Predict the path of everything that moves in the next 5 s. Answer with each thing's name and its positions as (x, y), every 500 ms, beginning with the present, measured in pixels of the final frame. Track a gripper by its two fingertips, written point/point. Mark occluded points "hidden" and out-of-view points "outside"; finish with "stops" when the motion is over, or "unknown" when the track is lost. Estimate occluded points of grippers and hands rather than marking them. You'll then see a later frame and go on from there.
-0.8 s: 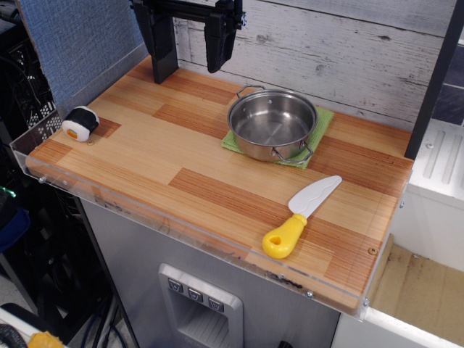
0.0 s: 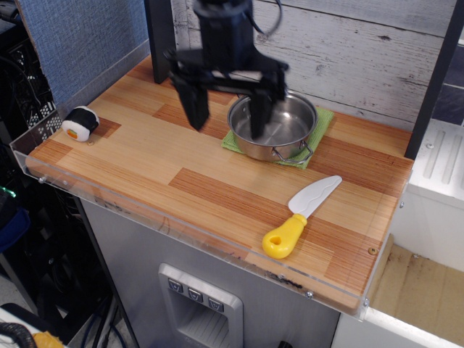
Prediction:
toy knife with yellow handle and white blade: (299, 217) (299, 217) (299, 217) (297, 216) (294, 214) (273, 178) (239, 118) (212, 114) (186, 109) (166, 106) (167, 111)
black robot gripper: (198, 130)/(256, 140) (224, 184)/(275, 203) (249, 217)/(299, 244) (259, 219)/(298, 241) (269, 220)/(296, 237) (255, 183)/(278, 195) (227, 120)/(249, 128) (200, 116)/(221, 125) (173, 113)/(193, 121) (152, 111)/(172, 120) (152, 117)/(183, 128)

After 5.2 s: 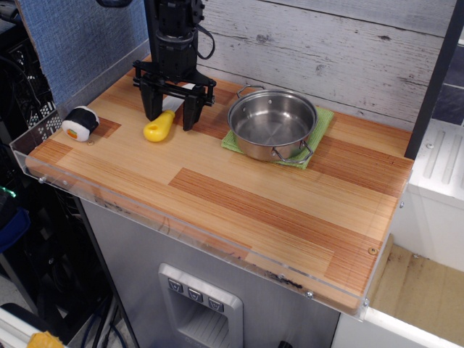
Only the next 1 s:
black robot gripper: (152, 120)/(187, 130) (143, 78)/(190, 87) (141, 55)/(192, 65)

